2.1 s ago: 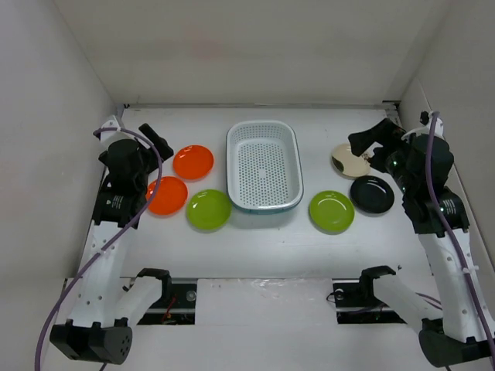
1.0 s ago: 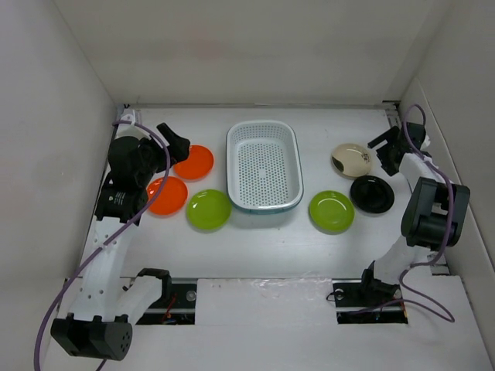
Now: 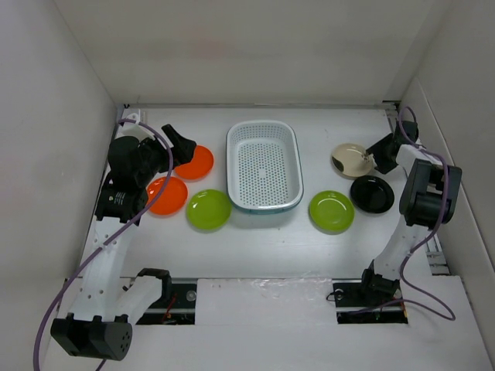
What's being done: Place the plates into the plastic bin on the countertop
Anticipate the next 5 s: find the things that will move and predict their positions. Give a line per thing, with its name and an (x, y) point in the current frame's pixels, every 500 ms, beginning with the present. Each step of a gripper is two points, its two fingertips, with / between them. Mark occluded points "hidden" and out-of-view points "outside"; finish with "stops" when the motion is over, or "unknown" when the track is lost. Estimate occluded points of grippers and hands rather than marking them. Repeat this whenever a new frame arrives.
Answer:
beige patterned plate: (351, 160) (351, 158) (350, 154) (343, 145) (317, 123) (265, 148) (265, 154) stops
robot's left gripper: (169, 150)/(194, 142) (169, 150)/(195, 142) (169, 150)/(195, 143) (169, 151)/(195, 143) (171, 152)/(196, 143) (173, 158)/(196, 147) (172, 158)/(196, 147) (174, 175)/(196, 160) (184, 225)/(201, 206) (188, 232)/(202, 214) (191, 225)/(195, 220)
robot's right gripper: (368, 155)/(376, 168) (370, 163)/(375, 169) (370, 164)/(371, 166) (360, 154)/(361, 154) (333, 127)/(333, 127) (284, 151)/(284, 151) (280, 149)/(283, 150) (266, 134)/(288, 142) (274, 131)/(297, 136) (289, 131)/(311, 135) (294, 132)/(316, 137)

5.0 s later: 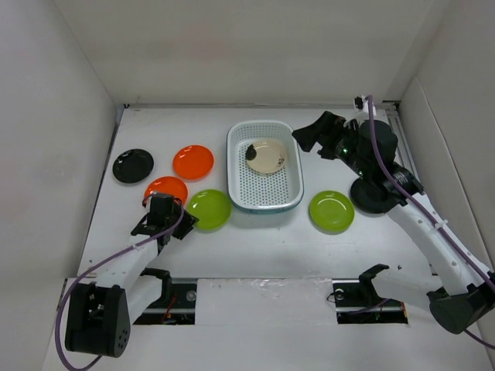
green plate: (209, 209) (208, 209) (220, 195) (241, 171) (263, 149) (265, 155) stops
robot's left gripper: (191, 225)/(196, 220) (193, 221)/(194, 220) (178, 188)/(179, 187) (213, 138)/(214, 137) (245, 151)/(246, 151) (240, 151)/(261, 140) (230, 123)/(254, 113) (218, 121)/(244, 110) (205, 120)/(232, 109) (208, 120)/(234, 110) (209, 121)/(235, 111)
robot's right gripper: (294, 131)/(316, 136) (296, 131)/(318, 136) (298, 131)/(320, 136) (328, 122)/(349, 133) (339, 133)/(360, 145) (338, 163)/(356, 180) (342, 202)/(355, 225) (337, 214)/(347, 236) (335, 217)/(343, 235) (323, 213)/(328, 235) (325, 221)/(330, 239)

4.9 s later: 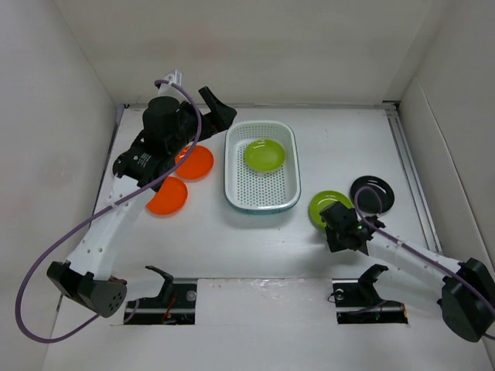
green plate: (331, 211) (329, 208) (322, 204) (329, 184) (301, 144) (265, 139) (260, 144) (264, 152) stops
robot's left gripper: (209, 121)/(235, 111) (209, 120)/(235, 111) (206, 120)/(233, 110) (203, 120)/(230, 109) (171, 119)/(195, 103) (143, 166)/(161, 144) (141, 184)/(158, 161) (146, 201)/(161, 177) (153, 217)/(165, 192) (162, 231)/(171, 205) (163, 215)/(165, 206)
robot's right gripper: (324, 221)/(329, 239) (330, 223)/(332, 231) (329, 220)/(329, 221) (341, 208)/(341, 208) (325, 157)/(325, 157) (280, 145)/(280, 145) (279, 149)/(279, 149) (277, 146)/(291, 155) (277, 124)/(298, 139) (279, 132)/(299, 145) (294, 128)/(313, 141)

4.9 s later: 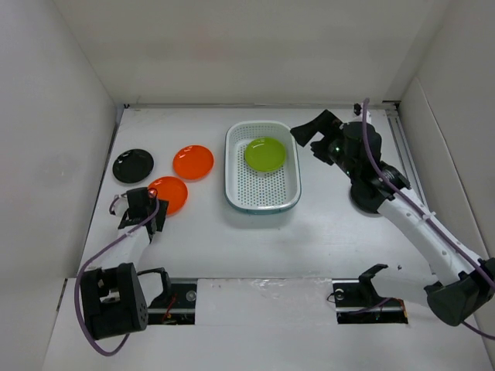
orange plate: (166, 195) (173, 191) (166, 182) (241, 145) (269, 140) (264, 150) (261, 154) stops
orange plate: (193, 162) (197, 158) (197, 158) (197, 158) (197, 158) (197, 158) (197, 158) (197, 158) (198, 158) (198, 155) (205, 137)
robot's left gripper: (162, 217)/(165, 205) (166, 209)/(166, 208) (158, 199)/(158, 198) (223, 134)/(223, 133) (251, 150)/(252, 150) (240, 156)/(254, 145) (203, 123)/(223, 106) (176, 195)/(190, 174) (183, 177)/(192, 162) (187, 168)/(188, 167) (175, 136)/(176, 135)
robot's right gripper: (293, 129)/(311, 142) (303, 125)/(320, 138) (310, 122)/(326, 135) (326, 126)/(342, 141) (348, 131)/(364, 146) (344, 133)/(360, 147) (340, 135)/(357, 150) (330, 140)/(346, 153) (330, 140)/(346, 153) (333, 139)/(349, 152) (337, 139)/(353, 152)

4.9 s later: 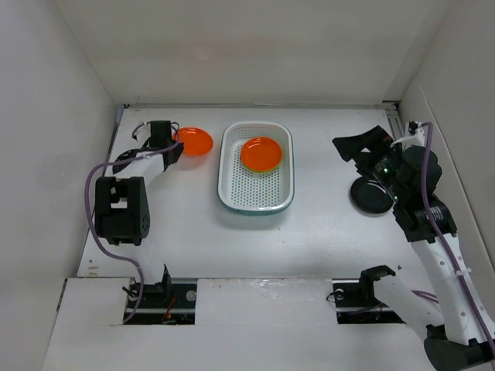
orange plate: (193, 141) (244, 124) (260, 152) stops
black plate: (372, 194) (372, 194) (372, 194) (372, 194) (372, 194) (372, 194) (372, 194) (373, 195) (374, 190) (343, 159) (267, 123)
robot's left gripper: (180, 150)/(180, 149) (225, 131)/(226, 130) (242, 154)/(243, 154) (236, 151)/(256, 139) (257, 140)/(282, 135) (322, 178)/(345, 181) (344, 194)/(366, 195) (353, 192)/(364, 191) (355, 191)/(355, 191) (337, 135)/(338, 135) (234, 130)/(235, 129)
robot's right gripper: (335, 139)/(352, 152) (344, 135)/(362, 151) (352, 142)/(369, 159) (355, 153)/(370, 172) (376, 184)/(386, 210) (430, 171)/(434, 196) (413, 175)/(420, 197) (414, 180)/(421, 200) (415, 183)/(422, 202) (407, 185)/(415, 203) (376, 178)/(386, 193)

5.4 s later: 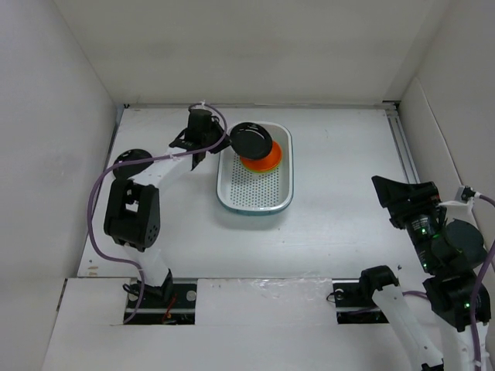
black plate: (251, 141) (257, 147) (261, 151) (261, 151) (261, 151) (261, 151) (261, 151) (261, 151) (261, 151) hidden hidden
black plate: (133, 165) (133, 165) (133, 165) (133, 165) (133, 165) (136, 163) (140, 159) (169, 121) (236, 127) (257, 146) (260, 151)
robot's left gripper: (231, 141)/(232, 140) (230, 147)/(251, 136) (156, 146)/(172, 123) (134, 202)/(138, 175) (132, 192)/(133, 167) (132, 183)/(134, 170) (134, 175)/(134, 174) (156, 138)/(156, 137) (231, 135)/(232, 134) (239, 143)/(248, 137) (223, 137)/(245, 125)
robot's right gripper: (375, 175)/(384, 190) (369, 172)/(380, 187) (309, 163)/(335, 169) (286, 177)/(310, 176) (297, 190)/(317, 186) (298, 189)/(319, 185) (306, 181)/(328, 178) (314, 179)/(337, 178) (317, 178)/(340, 181) (318, 179)/(341, 182) (322, 177)/(345, 182)

